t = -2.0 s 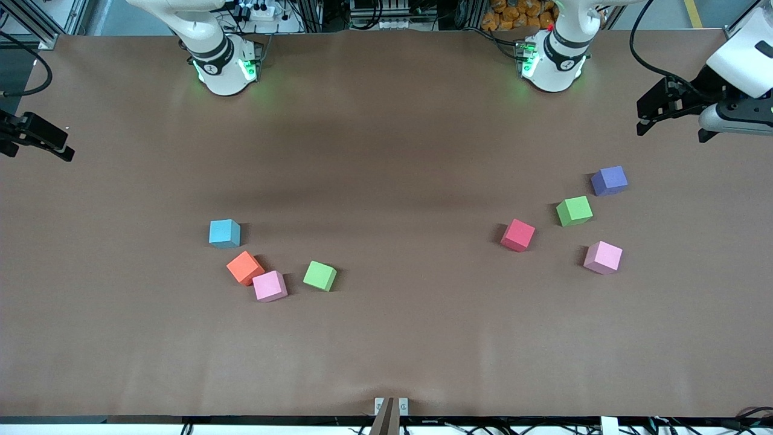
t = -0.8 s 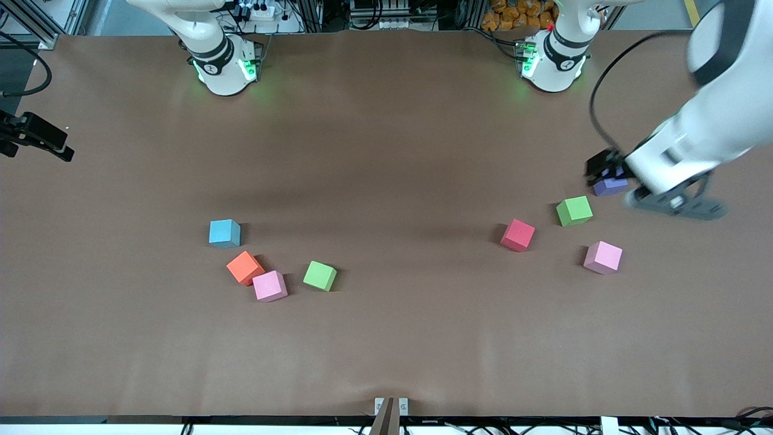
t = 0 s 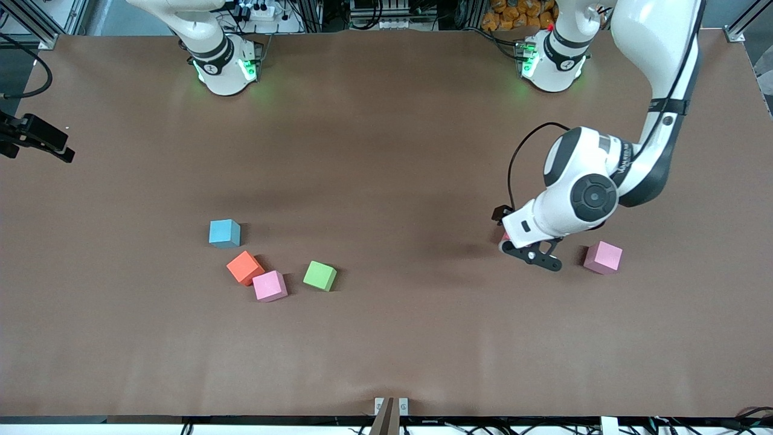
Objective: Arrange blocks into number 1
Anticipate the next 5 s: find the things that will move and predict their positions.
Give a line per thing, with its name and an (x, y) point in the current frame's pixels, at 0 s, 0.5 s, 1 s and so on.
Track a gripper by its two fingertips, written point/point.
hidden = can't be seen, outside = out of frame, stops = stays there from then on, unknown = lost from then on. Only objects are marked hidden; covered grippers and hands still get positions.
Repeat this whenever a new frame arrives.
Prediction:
red block: (518, 234) hidden hidden hidden hidden hidden hidden (406, 170) (384, 164) (385, 167) (390, 183)
robot's left gripper: (500, 223)/(534, 236) (499, 227)/(530, 240) (501, 229)/(532, 242) (501, 230)/(531, 243) (504, 229)/(524, 238) (489, 222)/(510, 228) (432, 191)/(452, 193) (386, 167)/(406, 166) (368, 162)/(388, 161) (371, 165)/(390, 164) (376, 180)/(395, 180)
robot's right gripper: (20, 154)/(71, 158) (20, 154)/(71, 158) (28, 160)/(78, 163) (42, 173)/(91, 176) (60, 190)/(108, 191) (97, 232)/(141, 232) (125, 245)/(165, 245) (165, 254)/(199, 255) (184, 255)/(216, 253) (190, 251)/(221, 246) (198, 243)/(229, 240)

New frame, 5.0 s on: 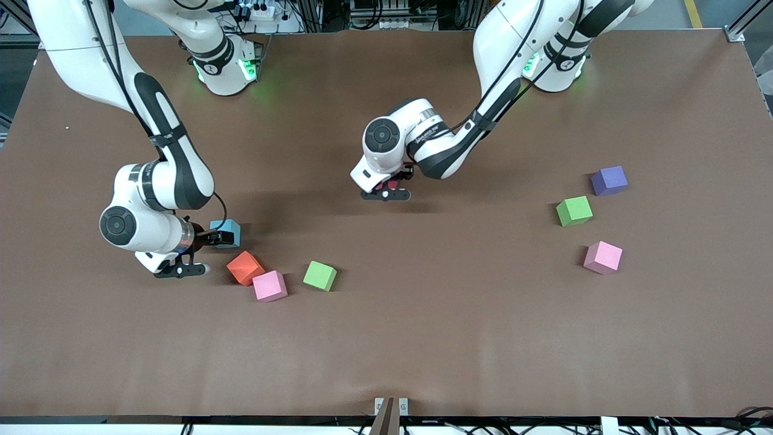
light blue block: (225, 233) (225, 233) (224, 234) (223, 235) (216, 233) (261, 226) (309, 231) (345, 239) (362, 234) (376, 226) (378, 219)
robot's left gripper: (376, 179)/(396, 179) (370, 187)/(393, 187) (363, 182)/(394, 183) (383, 192)/(418, 188) (472, 238)/(506, 225) (521, 229)/(555, 216) (585, 231)/(621, 223) (593, 237)/(629, 236) (599, 246)/(634, 250) (600, 248)/(635, 258) (593, 249)/(626, 261)
robot's right gripper: (198, 243)/(229, 240) (201, 239)/(231, 236) (208, 232)/(236, 231) (214, 231)/(233, 230) (204, 229)/(224, 228) (253, 219)/(274, 220) (299, 223)/(319, 225) (336, 233)/(357, 234) (358, 231)/(378, 231) (364, 226)/(383, 226) (371, 213)/(390, 214)

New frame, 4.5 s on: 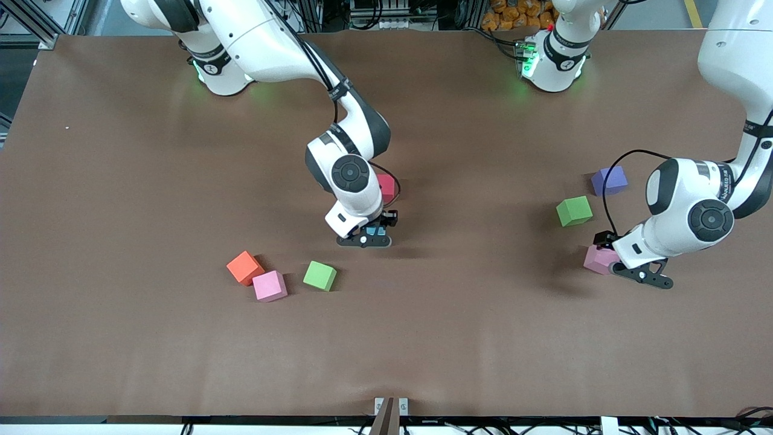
light blue block: (376, 226) (378, 219) (381, 213) stops
pink block: (603, 257) (602, 257) (601, 257) (600, 259) (594, 262) (555, 259) (489, 238) hidden hidden (387, 143) (384, 151)
robot's left gripper: (600, 248)/(635, 258) (594, 249)/(627, 260) (587, 251)/(619, 263) (591, 255)/(611, 262) (587, 260)/(607, 265) (544, 258)/(565, 261) (478, 233)/(499, 232) (424, 183)/(444, 180) (385, 141)/(405, 139) (376, 144)/(395, 142) (374, 153)/(393, 151)
robot's right gripper: (363, 226)/(383, 226) (371, 214)/(390, 214) (373, 207)/(391, 207) (371, 205)/(391, 205) (366, 204)/(396, 204) (326, 216)/(360, 219) (234, 250)/(266, 260) (184, 274)/(222, 277) (207, 281)/(244, 268) (213, 281)/(246, 265) (226, 280)/(256, 261)

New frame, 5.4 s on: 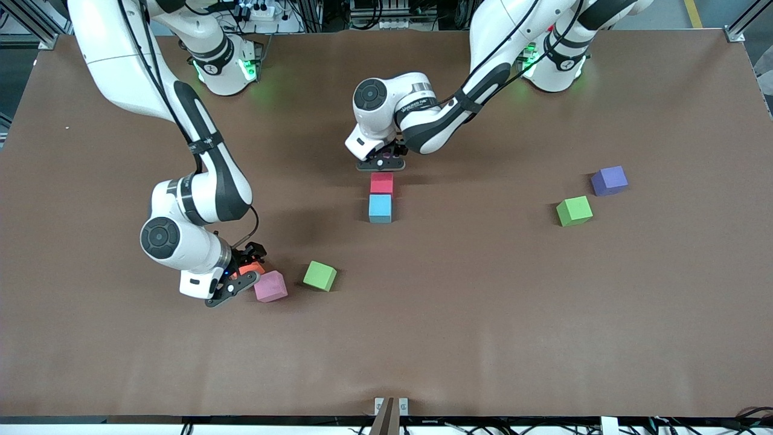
orange block: (245, 268) (245, 268) (245, 268) (245, 269) (243, 272) (240, 273) (225, 279) (226, 275) (273, 266) (321, 259) (349, 262)
robot's left gripper: (375, 157)/(393, 157) (370, 162)/(389, 162) (371, 169)/(390, 168) (372, 169)/(390, 169) (373, 171)/(391, 170) (366, 170)/(396, 170) (368, 165)/(399, 163) (390, 172)/(424, 166) (468, 225)/(504, 215) (562, 246)/(598, 235) (559, 230)/(592, 222)
robot's right gripper: (230, 279)/(260, 260) (224, 280)/(253, 261) (230, 276)/(258, 258) (231, 277)/(259, 260) (231, 277)/(251, 265) (230, 277)/(249, 266) (210, 282)/(231, 272) (207, 276)/(230, 269) (254, 264)/(278, 261) (311, 255)/(334, 255) (336, 260)/(359, 259)

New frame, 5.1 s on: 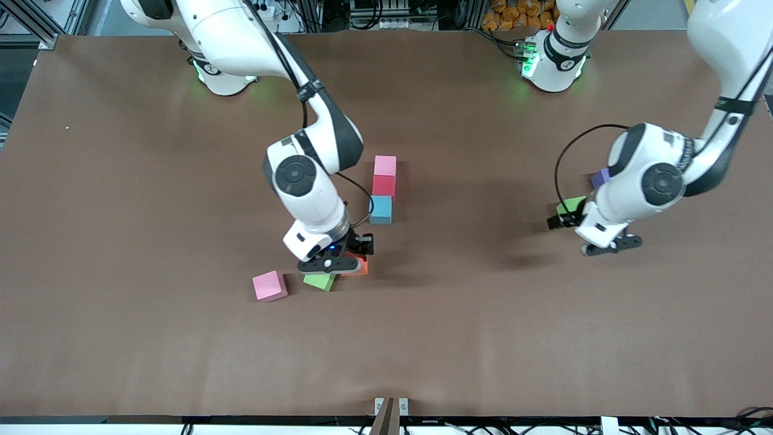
orange block: (353, 262) (371, 250) (377, 243) (379, 237) (381, 232) stops
green block: (574, 210) (574, 210) (574, 210) (574, 210) (574, 210) (574, 210) (578, 212) (568, 215) hidden (415, 126) (402, 123)
robot's left gripper: (553, 227)/(586, 220) (561, 218)/(593, 212) (564, 216)/(597, 210) (561, 212)/(593, 206) (563, 211)/(594, 205) (558, 211)/(589, 205) (565, 211)/(585, 208) (561, 217)/(583, 213) (507, 197)/(528, 193) (427, 143)/(447, 140) (390, 117)/(409, 116)
robot's right gripper: (340, 259)/(364, 258) (359, 249)/(381, 248) (365, 240)/(386, 239) (367, 235)/(388, 234) (368, 230)/(388, 229) (371, 227)/(391, 225) (365, 226)/(396, 224) (343, 241)/(376, 242) (253, 264)/(286, 270) (138, 275)/(177, 278) (67, 236)/(110, 241)

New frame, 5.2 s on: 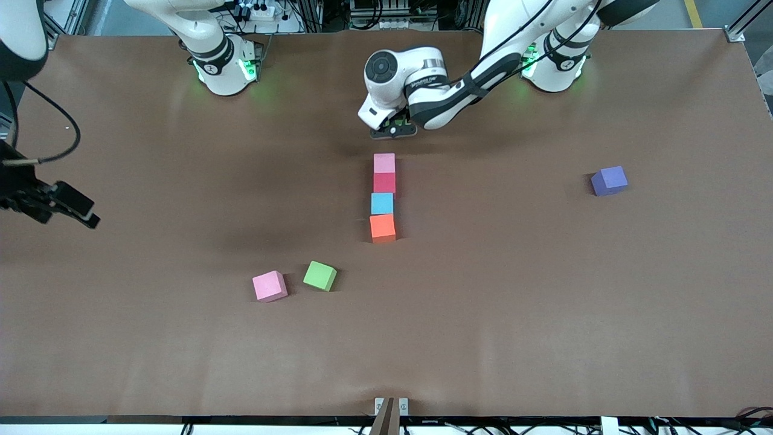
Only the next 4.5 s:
green block: (395, 122) (390, 136) (386, 139) (385, 145) (385, 147) (385, 150) (384, 150) (384, 150) (384, 150) hidden
robot's left gripper: (386, 122)/(405, 120) (377, 137)/(396, 134) (374, 139)/(392, 137) (374, 144)/(392, 141) (374, 149)/(392, 145) (374, 154)/(392, 150) (368, 152)/(396, 147) (370, 152)/(399, 146) (365, 146)/(395, 140) (381, 163)/(415, 151)
robot's right gripper: (52, 221)/(96, 226) (32, 203)/(80, 209) (35, 201)/(82, 207) (32, 200)/(80, 206) (29, 197)/(78, 204) (24, 198)/(75, 202) (15, 186)/(68, 191) stops

